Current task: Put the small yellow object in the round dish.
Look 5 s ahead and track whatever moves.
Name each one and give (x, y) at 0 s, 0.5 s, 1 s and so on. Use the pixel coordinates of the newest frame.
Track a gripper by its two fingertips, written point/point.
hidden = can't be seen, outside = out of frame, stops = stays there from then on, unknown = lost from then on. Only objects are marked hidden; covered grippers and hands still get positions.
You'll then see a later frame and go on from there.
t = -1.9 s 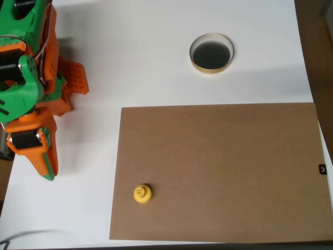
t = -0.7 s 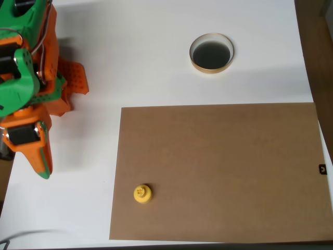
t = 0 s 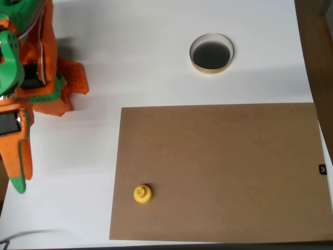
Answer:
small yellow object: (143, 194) (143, 194) (143, 194) (143, 194) (143, 194) hidden hidden hidden hidden hidden (190, 91)
gripper: (28, 184)/(23, 193) (48, 190)/(50, 210) (90, 188)/(105, 211) (114, 186)/(134, 208) (129, 192)/(149, 213) (138, 187)/(157, 205) (137, 193)/(146, 203) (139, 192)/(146, 200) (144, 173)/(154, 179) (166, 143)/(177, 145) (184, 95)/(195, 94)

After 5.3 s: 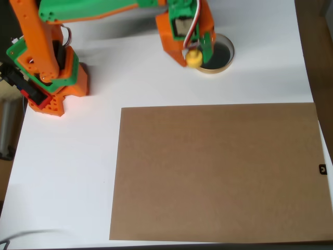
small yellow object: (194, 58) (194, 42) (206, 41) (212, 49) stops
gripper: (188, 65)/(199, 62) (188, 50)/(198, 46) (201, 50)/(210, 46) (206, 58)/(216, 54) (204, 54)/(217, 49) (202, 57)/(224, 48) (172, 72)/(197, 58) (148, 123)/(177, 118) (115, 173)/(135, 185) (78, 186)/(82, 209) (70, 178)/(67, 199)

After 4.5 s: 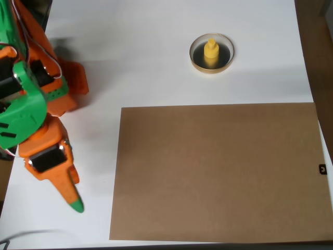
gripper: (78, 186)/(82, 209) (70, 178)/(67, 199) (66, 178)/(63, 187) (69, 176)/(69, 176) stops

